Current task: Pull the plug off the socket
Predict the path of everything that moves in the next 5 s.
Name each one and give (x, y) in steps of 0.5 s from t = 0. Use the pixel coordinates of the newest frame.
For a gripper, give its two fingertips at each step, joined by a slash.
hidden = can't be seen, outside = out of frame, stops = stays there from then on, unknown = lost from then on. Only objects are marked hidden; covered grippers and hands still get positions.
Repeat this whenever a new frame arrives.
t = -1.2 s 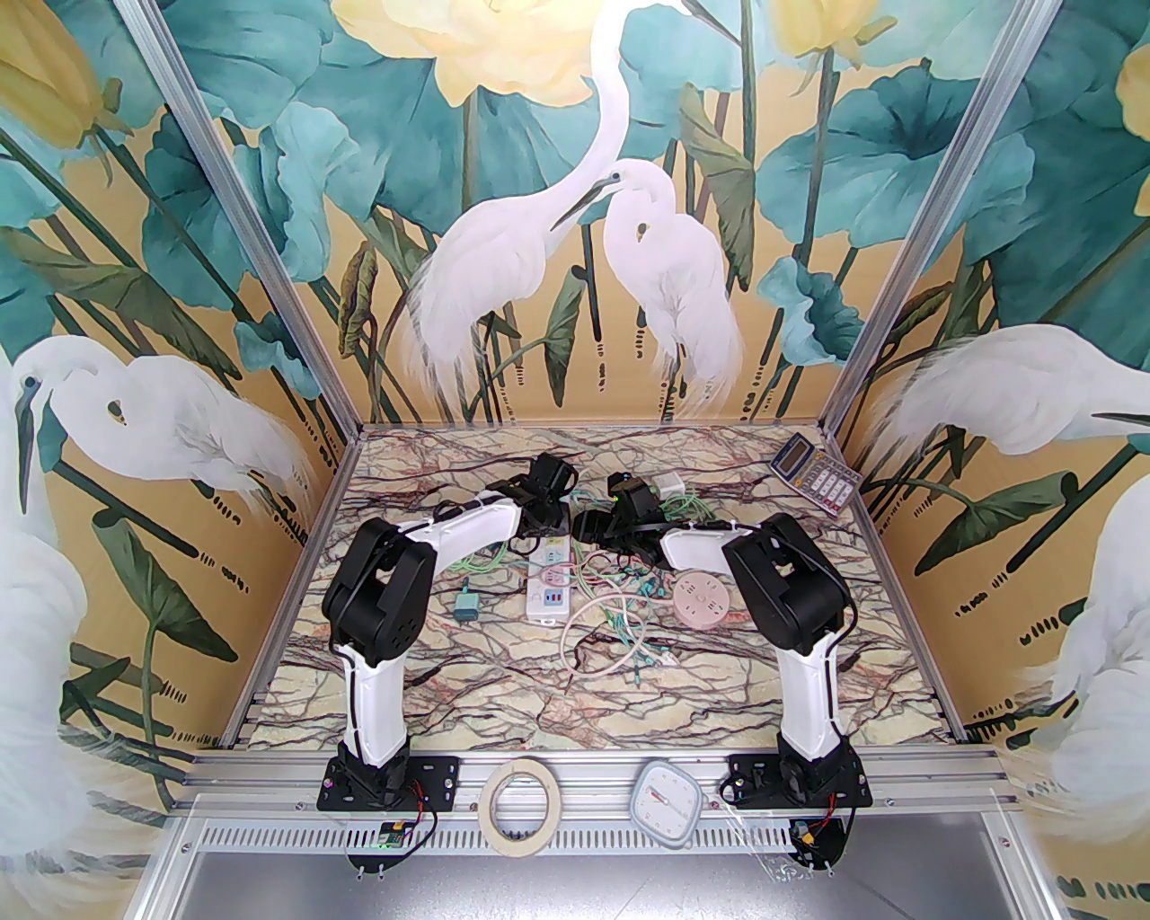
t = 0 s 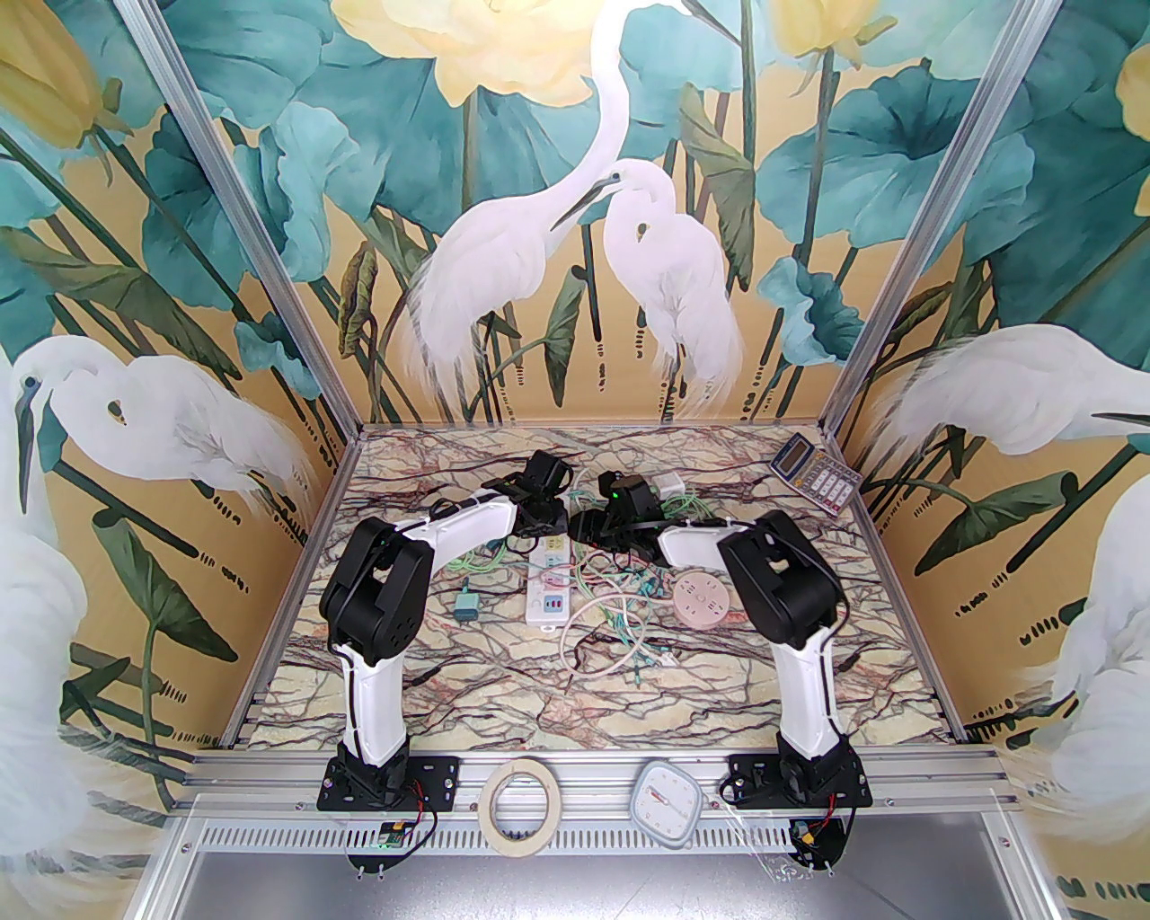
left gripper: (544, 503)/(562, 516) (541, 503)/(559, 516) (536, 503)/(554, 516) (525, 501)/(543, 516) (526, 499)/(544, 512) (526, 496)/(546, 508) (541, 494)/(559, 507) (517, 485)/(535, 498) (480, 477)/(498, 491) (462, 470)/(486, 486) (449, 471)/(485, 490)
right gripper: (570, 535)/(571, 516) (565, 535)/(567, 515) (560, 534)/(564, 514) (553, 534)/(559, 514) (554, 535)/(560, 515) (555, 535)/(561, 516) (555, 535)/(560, 516) (553, 535)/(559, 516) (585, 534)/(591, 512) (626, 536)/(634, 512) (669, 542)/(689, 520)

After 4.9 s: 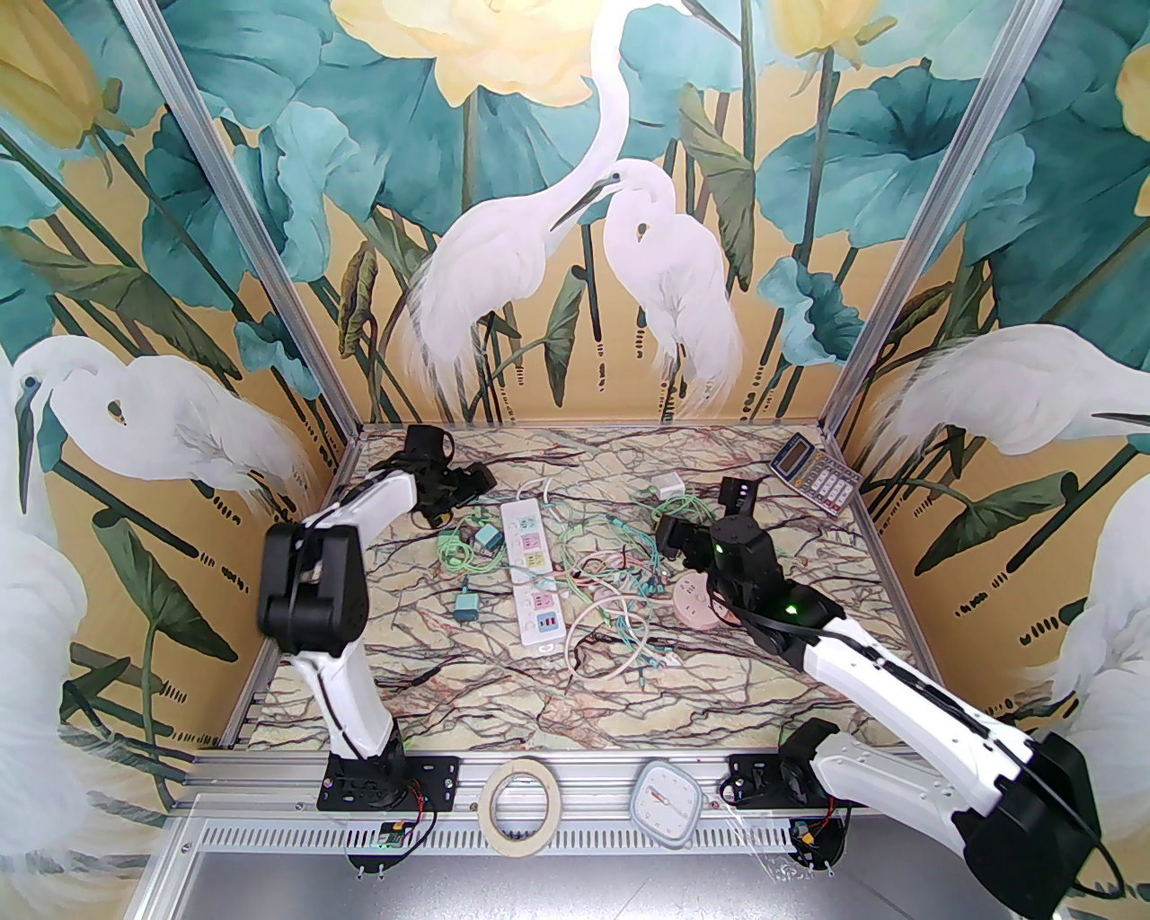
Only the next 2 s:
left gripper: (456, 465)/(492, 483) (417, 492)/(455, 516) (397, 528)/(451, 535) (381, 528)/(446, 528) (377, 530)/(444, 530)
right gripper: (659, 544)/(672, 519) (706, 530)/(760, 523) (742, 530)/(819, 546) (742, 527)/(818, 535) (740, 525)/(814, 532)

